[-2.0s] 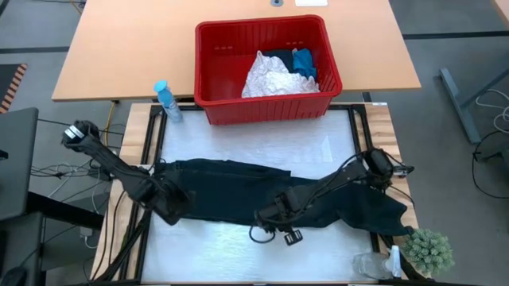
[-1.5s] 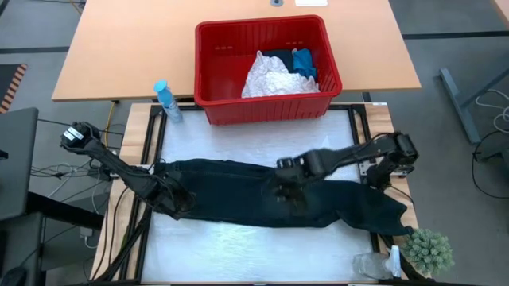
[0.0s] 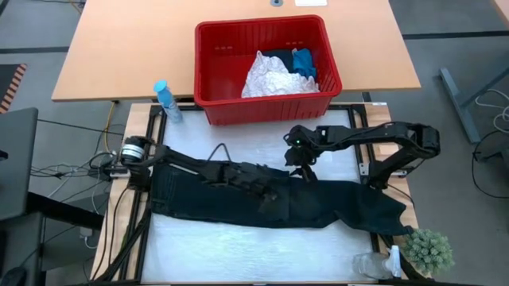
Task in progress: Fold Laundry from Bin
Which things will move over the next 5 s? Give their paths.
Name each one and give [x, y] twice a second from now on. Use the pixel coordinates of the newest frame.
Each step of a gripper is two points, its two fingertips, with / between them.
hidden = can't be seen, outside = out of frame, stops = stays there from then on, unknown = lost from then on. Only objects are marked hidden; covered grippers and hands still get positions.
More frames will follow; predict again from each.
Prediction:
robot's left gripper: [283, 198]/[283, 198] [282, 203]/[282, 203] [279, 207]/[280, 207] [278, 207]/[279, 208] [276, 207]/[276, 207] [276, 207]/[276, 207] [273, 206]/[273, 207] [272, 204]/[272, 205] [281, 194]/[281, 194] [279, 183]/[279, 184] [271, 195]/[272, 196]
robot's right gripper: [289, 176]/[285, 166] [286, 179]/[282, 170] [284, 177]/[282, 172] [284, 175]/[283, 175] [283, 177]/[280, 168] [283, 177]/[283, 177] [285, 167]/[285, 167] [300, 170]/[297, 163] [338, 193]/[336, 189] [340, 183]/[340, 176] [326, 192]/[326, 192]

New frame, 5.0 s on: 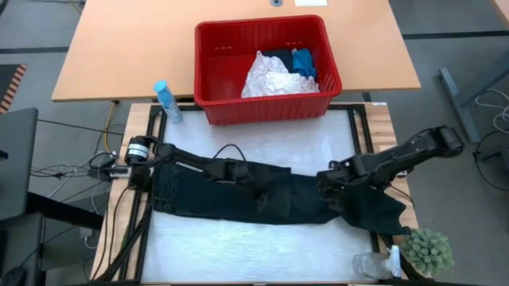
dark blue jeans: [272, 195] [271, 193] [268, 190] [266, 189] [266, 190] [267, 190] [267, 191] [267, 191] [267, 191] [264, 190] [251, 188]
robot's left gripper: [271, 195]/[272, 196] [263, 200]/[263, 202] [253, 198]/[253, 199] stops
robot's right gripper: [326, 192]/[326, 192] [319, 193]/[319, 193] [312, 172]/[313, 172] [320, 184]/[321, 182] [344, 229]/[346, 218] [344, 241]/[348, 227] [352, 240]/[356, 227] [357, 236]/[360, 222] [363, 231]/[365, 225] [352, 217]/[352, 216] [318, 195]/[318, 194]

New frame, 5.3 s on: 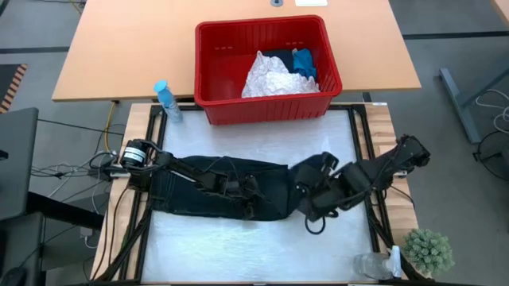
dark blue jeans: [243, 187] [231, 188] [225, 188] [224, 188] [224, 188] [224, 189] [224, 190] stops
robot's left gripper: [254, 201]/[254, 202] [257, 200]/[257, 202] [260, 201]/[260, 202] [224, 182]/[224, 183] [207, 164]/[208, 166] [210, 164]/[210, 166] [211, 161]/[211, 163] [215, 186]/[215, 187] [203, 228]/[201, 232] [212, 229]/[204, 236] [214, 232]/[205, 239]
robot's right gripper: [302, 178]/[302, 178] [271, 175]/[271, 174] [262, 176]/[262, 176] [258, 183]/[258, 182] [240, 191]/[239, 191] [239, 200]/[239, 199] [234, 212]/[233, 208] [253, 210]/[249, 196] [266, 205]/[263, 192] [268, 207]/[265, 194] [269, 207]/[266, 194]

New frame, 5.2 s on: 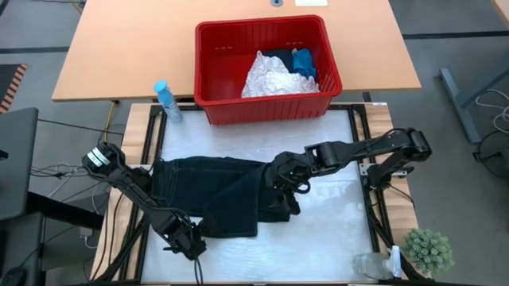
dark blue jeans: [224, 193] [224, 193] [224, 191] [222, 188] [221, 188] [220, 180] [219, 172] [219, 180] [221, 184] stops
robot's left gripper: [212, 233]/[203, 239] [209, 232]/[206, 234] [216, 213]/[216, 214] [213, 183]/[213, 184] [195, 171]/[195, 171] [190, 187]/[190, 187] [181, 140]/[181, 140] [187, 137]/[187, 137] [189, 178]/[189, 178] [179, 180]/[179, 180] [179, 181]/[179, 181]
robot's right gripper: [269, 207]/[267, 194] [271, 211]/[269, 198] [279, 204]/[279, 195] [283, 201]/[285, 192] [280, 200]/[281, 191] [281, 200]/[282, 191] [281, 197]/[282, 188] [278, 195]/[280, 187] [283, 205]/[285, 196] [274, 209]/[274, 200] [274, 222]/[273, 208]

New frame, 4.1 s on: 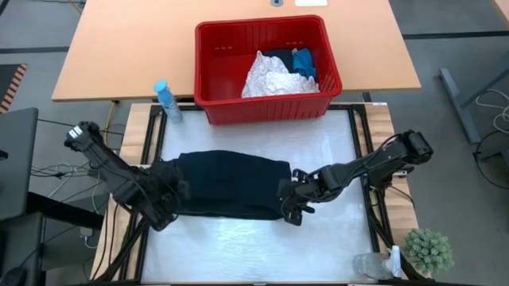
robot's left gripper: [184, 182]/[184, 182] [179, 181]/[179, 181] [179, 181]/[179, 181] [180, 181]/[181, 181] [177, 194]/[177, 194] [171, 204]/[172, 205] [167, 202]/[172, 206] [186, 184]/[192, 187] [192, 182]/[194, 183] stops
robot's right gripper: [283, 206]/[284, 198] [273, 211]/[272, 202] [274, 221]/[274, 207] [279, 217]/[279, 204] [284, 214]/[284, 212] [285, 213]/[285, 212] [287, 216]/[287, 214] [285, 217]/[285, 215] [284, 217]/[284, 215] [283, 221]/[283, 219] [285, 229]/[283, 222]

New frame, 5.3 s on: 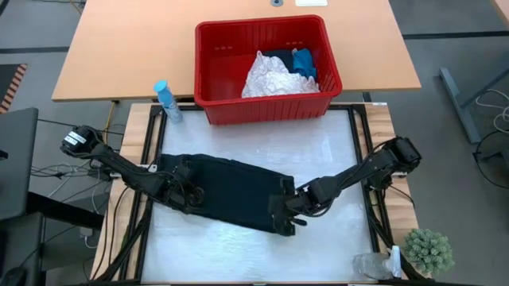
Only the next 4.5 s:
dark blue jeans: [224, 192] [231, 189] [237, 186] [237, 186] [236, 185] [236, 182] stops
robot's left gripper: [195, 182]/[195, 182] [202, 185]/[202, 185] [217, 185]/[217, 185] [231, 170]/[231, 170] [224, 173]/[224, 173] [215, 173]/[215, 173] [220, 164]/[220, 164] [216, 165]/[216, 165] [212, 171]/[212, 171] [211, 170]/[211, 170]
robot's right gripper: [273, 214]/[273, 207] [286, 196]/[286, 194] [292, 187]/[293, 185] [281, 176]/[282, 174] [275, 176]/[276, 174] [277, 172]/[278, 170] [272, 162]/[273, 161] [273, 150]/[274, 149] [275, 155]/[275, 155] [283, 154]/[283, 153]

